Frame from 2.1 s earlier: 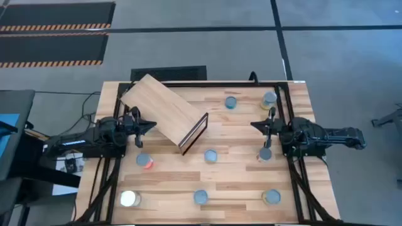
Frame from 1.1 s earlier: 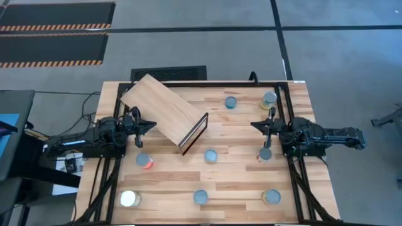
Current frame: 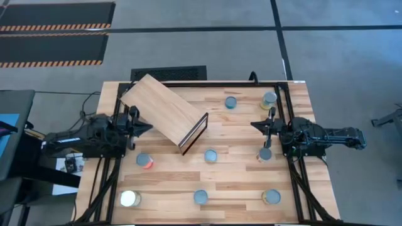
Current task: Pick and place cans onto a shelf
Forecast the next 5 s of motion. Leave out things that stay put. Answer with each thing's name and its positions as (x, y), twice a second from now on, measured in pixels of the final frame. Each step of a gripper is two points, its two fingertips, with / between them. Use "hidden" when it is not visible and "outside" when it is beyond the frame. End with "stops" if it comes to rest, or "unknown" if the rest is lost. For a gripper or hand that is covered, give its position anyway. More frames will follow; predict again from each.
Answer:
red can: (144, 161) (144, 161) (144, 161) (144, 161) (144, 161) (145, 162) (148, 148) (147, 114) (137, 95) (130, 94) (130, 94)
robot's left gripper: (153, 127)/(153, 127) (156, 126)/(156, 126) (150, 139)/(150, 139) (145, 160)/(145, 160) (145, 164)/(146, 169) (143, 161)/(144, 165) (150, 159)/(150, 159) (147, 111)/(147, 111) (134, 95)/(134, 95) stops

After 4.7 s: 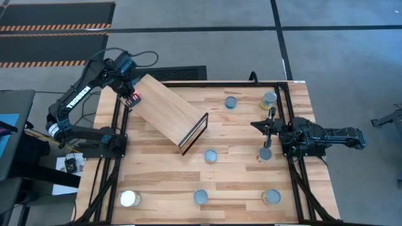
robot's left gripper: (132, 94)/(132, 94) (133, 93)/(133, 93) (132, 95)/(132, 95) (132, 95)/(132, 95) (132, 95)/(132, 96) (130, 92)/(133, 96) (149, 84)/(151, 88) (178, 96)/(178, 97) (171, 125)/(171, 125) (169, 131)/(169, 131) (169, 131)/(169, 131)
robot's right gripper: (251, 124)/(251, 123) (251, 124)/(251, 123) (251, 124)/(251, 123) (251, 124)/(251, 123) (251, 124)/(251, 123) (251, 124)/(251, 123) (251, 124)/(251, 123) (251, 124)/(251, 123) (251, 123)/(251, 122) (252, 123)/(252, 122) (244, 143)/(244, 142)

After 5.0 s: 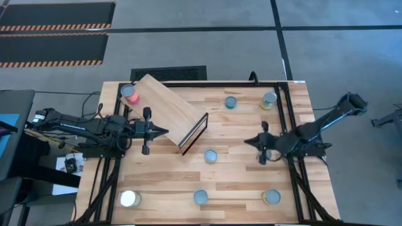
red and white can: (264, 155) hidden hidden (252, 161) (217, 170) (207, 170) (197, 171) (193, 172) stops
robot's left gripper: (169, 131)/(169, 131) (169, 132)/(169, 132) (169, 132)/(169, 132) (169, 132)/(169, 132) (169, 133)/(169, 133) (168, 135)/(168, 135) (168, 141)/(168, 141) (166, 156)/(166, 156) (172, 163)/(172, 163) (177, 168)/(177, 168) (185, 178)/(185, 178)
robot's right gripper: (244, 143)/(244, 142) (256, 158)/(257, 152) (262, 161)/(265, 154) (251, 167)/(252, 166) (213, 179)/(213, 178) (196, 178)/(196, 178) (194, 180)/(193, 177) (200, 177)/(199, 172) (213, 156)/(213, 156) (225, 134)/(225, 133) (227, 135)/(227, 135)

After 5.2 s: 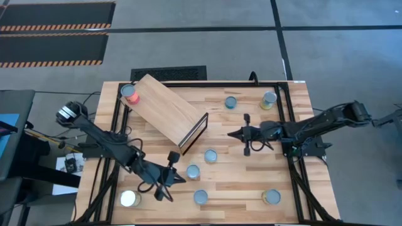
robot's left gripper: (186, 181)/(186, 181) (185, 181)/(185, 181) (185, 181)/(185, 181) (185, 182)/(185, 182) (186, 184)/(185, 186) (194, 183)/(193, 185) (192, 186)/(191, 188) (191, 185)/(190, 188) (187, 188)/(187, 189) (186, 193)/(186, 193) (186, 193)/(186, 193)

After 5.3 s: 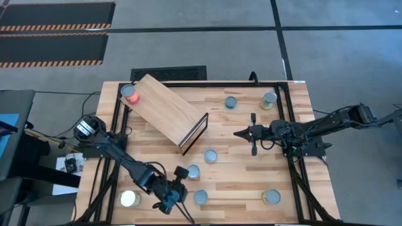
red and white can: (193, 172) (193, 172) (193, 172) (193, 172) (193, 172) (193, 172) (193, 172) (193, 172) (193, 172) (195, 175) (197, 179)
robot's left gripper: (186, 194)/(186, 194) (188, 195)/(188, 195) (188, 195)/(188, 195) (188, 195)/(188, 195) (188, 195)/(188, 196) (190, 198)/(190, 198) (184, 199)/(184, 199) (189, 181)/(187, 185) (191, 173)/(189, 178) (192, 173)/(190, 175) (193, 182)/(193, 182)

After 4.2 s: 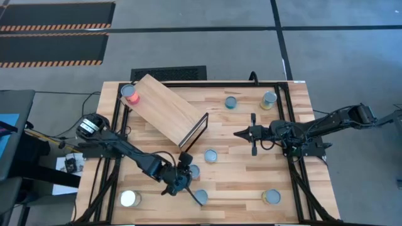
red and white can: (193, 172) (196, 177) (199, 181) (182, 154) (160, 120) (149, 110) (143, 102) stops
robot's left gripper: (192, 172)/(190, 177) (191, 175)/(191, 176) (195, 187)/(195, 187) (196, 170)/(196, 170) (162, 123)/(162, 124) (144, 108)/(144, 108) (146, 103)/(147, 104) (149, 103)/(150, 104) (149, 102)/(151, 105) (147, 99)/(149, 102) (145, 99)/(147, 102)

